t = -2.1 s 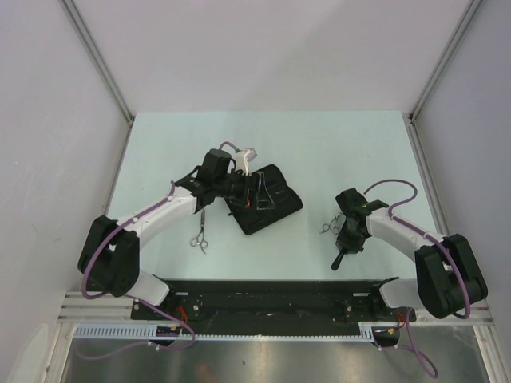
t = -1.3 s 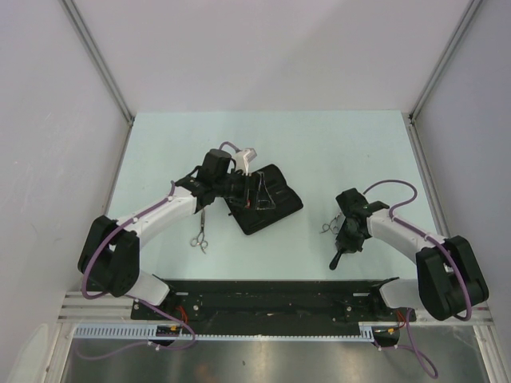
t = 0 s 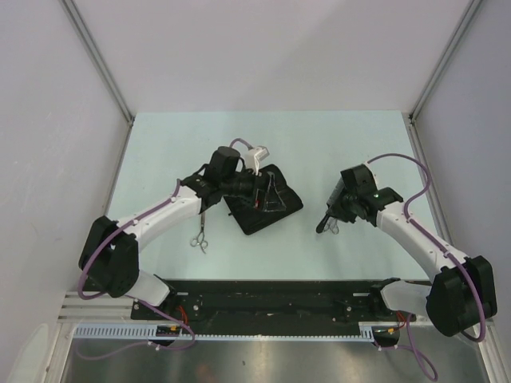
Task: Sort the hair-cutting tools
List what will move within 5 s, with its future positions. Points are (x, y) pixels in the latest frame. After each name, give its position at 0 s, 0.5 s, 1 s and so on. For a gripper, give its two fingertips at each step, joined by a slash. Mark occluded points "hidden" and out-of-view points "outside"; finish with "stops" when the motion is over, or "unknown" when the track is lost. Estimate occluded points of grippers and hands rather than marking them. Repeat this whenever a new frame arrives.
black comb: (331, 204) (322, 182) (320, 179) (318, 177) (312, 171) (303, 167) (296, 169) (292, 173) stops
robot's left gripper: (269, 200)/(285, 207) (292, 198)/(308, 207) (306, 201)/(316, 207) (310, 203)/(310, 203) (293, 183)/(293, 183) (284, 187)/(284, 187) (279, 195)/(279, 195) (275, 200)/(275, 200) (274, 202)/(274, 202) (274, 205)/(274, 205) (272, 200)/(274, 204)
robot's right gripper: (329, 213)/(331, 214) (318, 191)/(320, 193) (313, 189)/(315, 191) (309, 185)/(320, 193) (330, 162)/(345, 173) (314, 147)/(326, 146) (309, 159)/(313, 153) (304, 165)/(306, 160) stops

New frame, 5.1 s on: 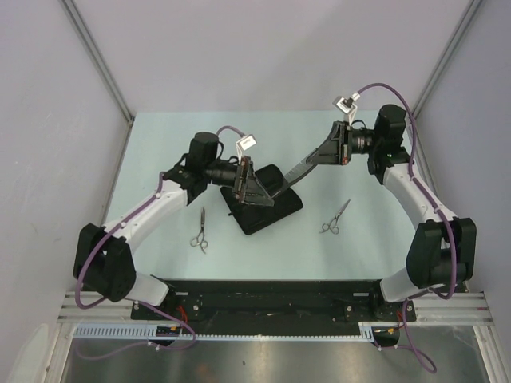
black comb: (292, 175) (293, 163) (288, 159) (283, 161) (278, 165) (278, 166) (280, 171) (279, 170) (277, 170) (274, 171) (265, 174)
robot's left gripper: (269, 194)/(273, 201) (230, 176)/(242, 173) (225, 194)/(231, 191) (223, 194)/(227, 193) stops
robot's right gripper: (307, 160)/(307, 160) (310, 146)/(310, 146) (301, 150)/(301, 150) (297, 154)/(297, 154) (290, 156)/(290, 156) (292, 158)/(292, 158) (293, 162)/(293, 162) (292, 161)/(292, 161) (292, 160)/(292, 160) (287, 164)/(287, 164) (275, 168)/(275, 168)

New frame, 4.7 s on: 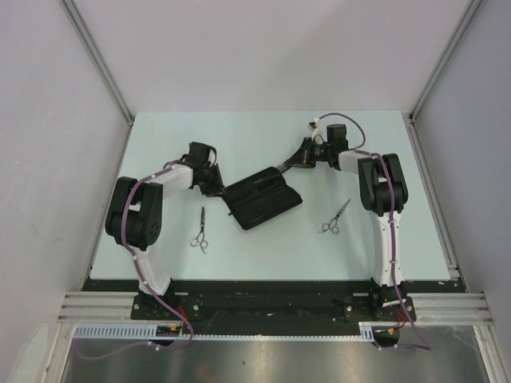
black comb: (273, 172) (259, 175) (255, 176) (255, 176) (255, 176) (253, 177) (252, 178) (252, 178) (253, 177) (255, 176) (257, 174)
robot's left gripper: (223, 195)/(226, 194) (224, 194)/(224, 194) (224, 194)/(224, 194) (224, 194)/(224, 194) (224, 194)/(224, 194) (224, 194)/(224, 194) (224, 194)/(224, 194) (224, 194)/(224, 194) (222, 191)/(225, 190) (227, 174)/(236, 173) (243, 213)/(251, 213)
robot's right gripper: (285, 165)/(285, 165) (271, 169)/(271, 169) (267, 170)/(267, 170) (264, 173)/(264, 173) (270, 170)/(270, 170) (263, 172)/(263, 172) (263, 170)/(268, 172) (286, 165)/(289, 167) (278, 162)/(281, 163) (295, 182)/(299, 183) (293, 212)/(296, 212)

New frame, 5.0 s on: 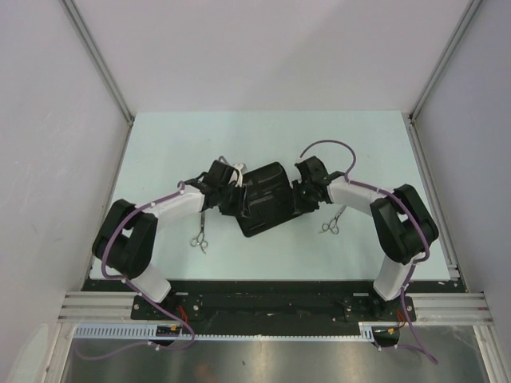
silver scissors: (335, 219) (335, 219) (335, 219) (335, 219) (334, 215) (327, 193) (313, 155) (305, 132) (301, 130) (300, 131) (264, 148)
robot's left gripper: (242, 215)/(250, 215) (243, 223)/(251, 223) (245, 224)/(252, 225) (245, 224)/(252, 225) (245, 223)/(252, 224) (244, 209)/(257, 212) (256, 165)/(278, 173) (277, 145)/(298, 156) (288, 139)/(298, 144) (294, 143)/(294, 143) (263, 154)/(263, 154)
robot's right gripper: (292, 213)/(295, 213) (289, 213)/(294, 214) (321, 203)/(333, 206) (335, 220)/(343, 222) (336, 221)/(338, 221) (332, 210)/(332, 210) (315, 160)/(315, 160) (305, 131)/(305, 131) (299, 135)/(299, 135) (296, 136)/(300, 140) (314, 139)/(326, 148)

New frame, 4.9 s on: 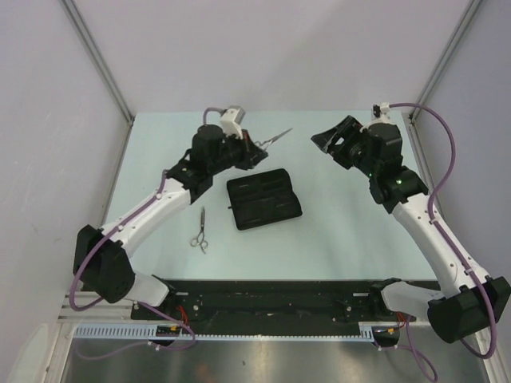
silver scissors: (267, 144) (233, 186) (231, 207) (226, 217) (227, 217) (230, 216) stops
robot's left gripper: (266, 152)/(266, 152) (229, 194)/(229, 194) (227, 215)/(227, 215) (228, 225)/(228, 225) stops
robot's right gripper: (313, 138)/(326, 148) (285, 186)/(286, 187) (287, 216)/(287, 216) (288, 227)/(289, 227) (287, 226)/(287, 226) stops

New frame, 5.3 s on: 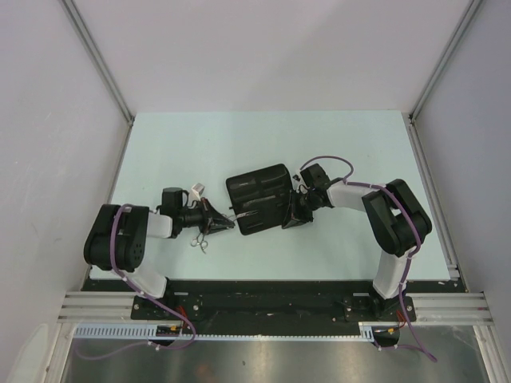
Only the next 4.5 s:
robot's left gripper: (234, 224)/(234, 224) (238, 223)/(238, 223) (239, 225)/(239, 225) (238, 233)/(240, 229) (235, 235)/(241, 225) (225, 230)/(231, 221) (224, 228)/(230, 222) (223, 221)/(228, 217) (227, 216)/(229, 215) (228, 216)/(230, 214)
robot's right gripper: (283, 226)/(283, 226) (281, 225)/(281, 225) (289, 197)/(296, 199) (298, 199)/(310, 201) (299, 200)/(307, 201) (300, 201)/(304, 201) (295, 204)/(297, 205) (289, 209)/(290, 209) stops

